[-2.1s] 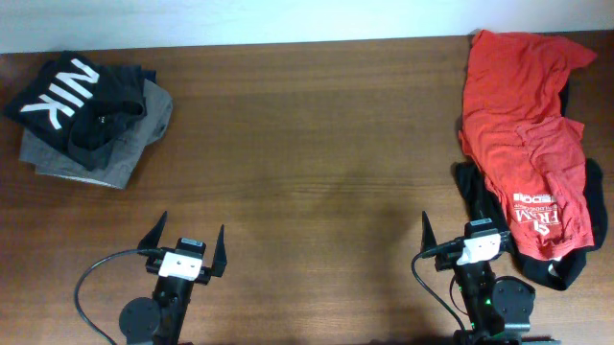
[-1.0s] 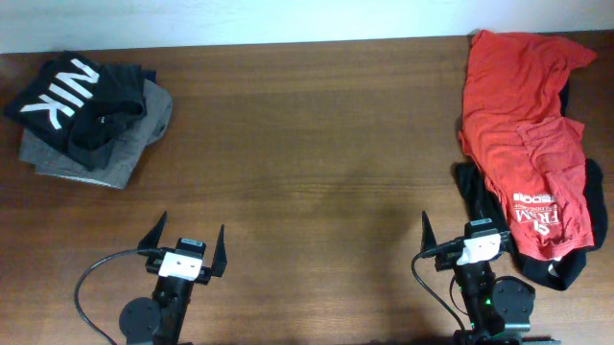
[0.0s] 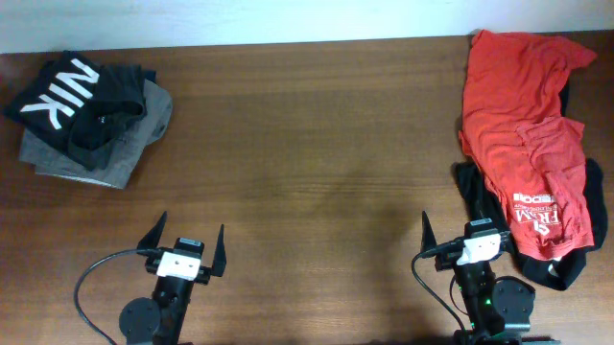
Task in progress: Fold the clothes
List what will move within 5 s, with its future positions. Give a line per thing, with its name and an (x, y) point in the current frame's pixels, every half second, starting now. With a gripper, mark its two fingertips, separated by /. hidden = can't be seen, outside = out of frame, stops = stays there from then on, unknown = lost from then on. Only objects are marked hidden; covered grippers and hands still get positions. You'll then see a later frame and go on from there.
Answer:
red T-shirt: (527, 140) (527, 140) (527, 140) (527, 140) (527, 140) (527, 140) (527, 140) (527, 140) (523, 133) (499, 122) (446, 107)
robot's left gripper: (168, 213)/(220, 225) (166, 211)/(219, 223) (157, 150)/(212, 165) (229, 97)/(273, 117) (285, 114)/(321, 139) (294, 117)/(329, 143) (294, 117)/(329, 143) (294, 117)/(329, 143) (295, 108)/(330, 134) (233, 65)/(277, 87) (137, 61)/(188, 71)
robot's right gripper: (426, 212)/(477, 202) (429, 206)/(483, 193) (439, 171)/(497, 155) (450, 115)/(501, 109) (495, 131)/(534, 149) (525, 137)/(553, 154) (550, 161)/(574, 180) (551, 172)/(556, 177) (552, 165)/(553, 166) (502, 98)/(502, 98) (331, 108)/(331, 108)

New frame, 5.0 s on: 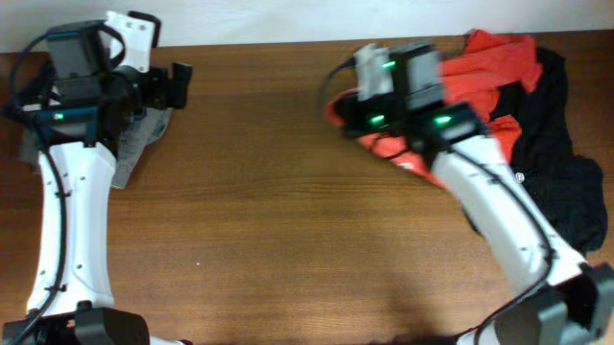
red T-shirt: (446, 107) (399, 133) (353, 159) (334, 170) (334, 170) (334, 169) (334, 169) (330, 164) (326, 159) stops
robot's left gripper: (137, 61)/(188, 71) (111, 68)/(164, 74) (109, 74)/(162, 79) (163, 87)/(207, 97) (207, 99)/(248, 113) (208, 103)/(249, 116) (207, 100)/(247, 114) (181, 66)/(226, 80) (116, 48)/(170, 58) (109, 48)/(164, 57) (150, 61)/(199, 72)
robot's right gripper: (331, 108)/(331, 108) (227, 193)/(227, 192) (250, 165)/(276, 150) (372, 92)/(404, 90) (385, 103)/(412, 104) (393, 117)/(402, 117) (408, 97)/(408, 97) (377, 30)/(377, 30) (292, 24)/(292, 24) (249, 81)/(285, 70) (311, 76)/(356, 66)

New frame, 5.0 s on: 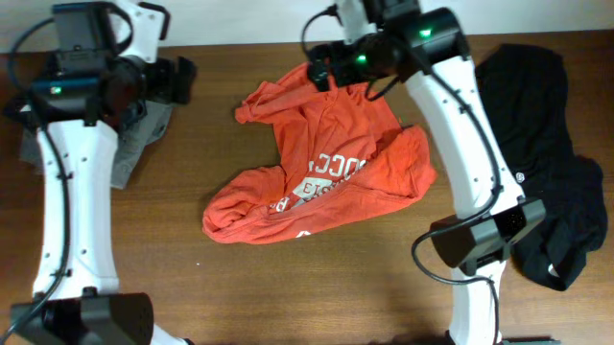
red T-shirt: (324, 158) (324, 158) (324, 158) (324, 158) (324, 158) (324, 158) (327, 157) (338, 149) (352, 155) (367, 164) (370, 169)
robot's left gripper: (150, 61)/(199, 72) (228, 78)/(267, 94) (229, 81)/(267, 96) (229, 87)/(268, 102) (230, 90)/(268, 104) (230, 90)/(268, 104) (227, 91)/(264, 105) (227, 91)/(261, 104) (229, 89)/(265, 105) (259, 92)/(286, 113) (266, 106)/(281, 116)
robot's right gripper: (311, 76)/(356, 66) (344, 100)/(390, 96) (379, 98)/(433, 94) (385, 153)/(434, 152) (364, 169)/(399, 168) (387, 140)/(418, 145) (397, 150)/(397, 151) (421, 112)/(422, 112) (437, 98)/(437, 98) (457, 102)/(463, 103) (468, 105)/(499, 110)

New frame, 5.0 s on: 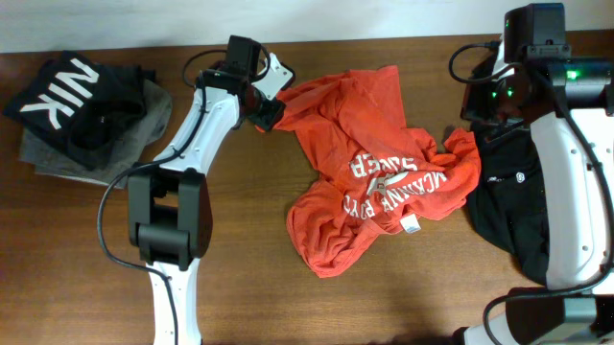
red T-shirt: (370, 169) (370, 169) (366, 166) (361, 162) (355, 157) (349, 156) (345, 156) (329, 144) (304, 120) (296, 117) (302, 162)
robot's left gripper: (266, 104)/(282, 115) (262, 121)/(263, 121) (247, 103)/(247, 103) (240, 45)/(240, 45) (230, 12)/(230, 12) (221, 14)/(221, 14) (217, 18)/(217, 18) (184, 17)/(184, 17) outside outside (23, 65)/(23, 65)
robot's right gripper: (468, 105)/(499, 110) (466, 106)/(496, 111) (460, 113)/(490, 118) (410, 163)/(438, 163) (313, 210)/(338, 194) (289, 246)/(312, 217) (295, 240)/(300, 231) (321, 191)/(321, 191) (418, 117)/(418, 117) (520, 91)/(520, 91) (590, 157)/(590, 157)

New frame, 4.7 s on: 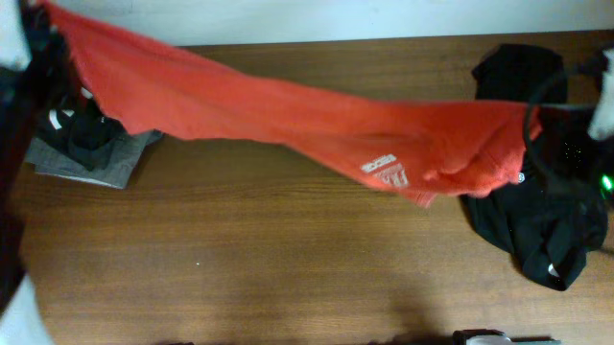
red T-shirt: (293, 116) (311, 202) (315, 193) (315, 167) (315, 168) (315, 169) (315, 169) (316, 163) (315, 157) (315, 163) (318, 175)
robot's left gripper: (43, 18)/(43, 18) (46, 61)/(46, 61) (125, 46)/(125, 46) (188, 69)/(188, 69) (220, 66)/(220, 66) (220, 71)/(220, 71) (220, 72)/(220, 72) (206, 51)/(206, 51) (193, 36)/(193, 36) (187, 57)/(187, 57) (180, 84)/(180, 84)
robot's right gripper: (543, 110)/(543, 110) (612, 168)/outside (499, 76)/(499, 76) (427, 62)/(427, 62) (404, 78)/(429, 79) (390, 112)/(410, 114) (401, 113)/(402, 113) (448, 58)/(448, 58) (471, 39)/(471, 39) (458, 89)/(459, 89) (468, 105)/(468, 105)

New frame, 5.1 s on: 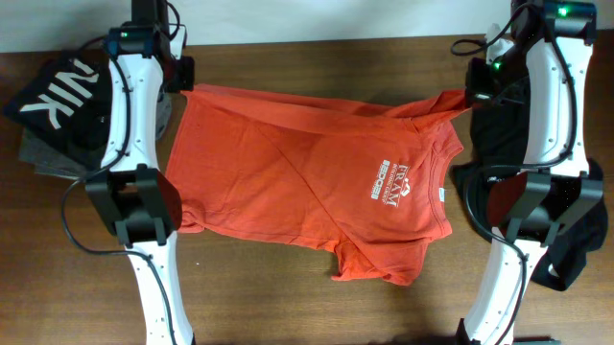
red T-shirt: (318, 175) (316, 178) (314, 177) (314, 177) (314, 177) (314, 177) (314, 177) (314, 178) (312, 180) (307, 184) (307, 185)
robot's left gripper: (178, 84)/(178, 84) (177, 97)/(177, 97) (176, 112)/(194, 114) (156, 83)/(198, 87) (130, 37)/(186, 43) (148, 107)/(196, 105) (184, 197)/(223, 191) (196, 238)/(222, 226) (197, 235)/(197, 235) (191, 231)/(191, 231) (190, 229)/(190, 229)
robot's right gripper: (467, 105)/(467, 105) (449, 145)/(449, 145) (449, 166)/(454, 166) (455, 125)/(474, 127) (489, 96)/(521, 99) (404, 189)/(440, 186) (367, 245)/(399, 240) (365, 243)/(396, 239) (368, 254)/(395, 252) (337, 282)/(362, 271) (324, 284)/(352, 274)

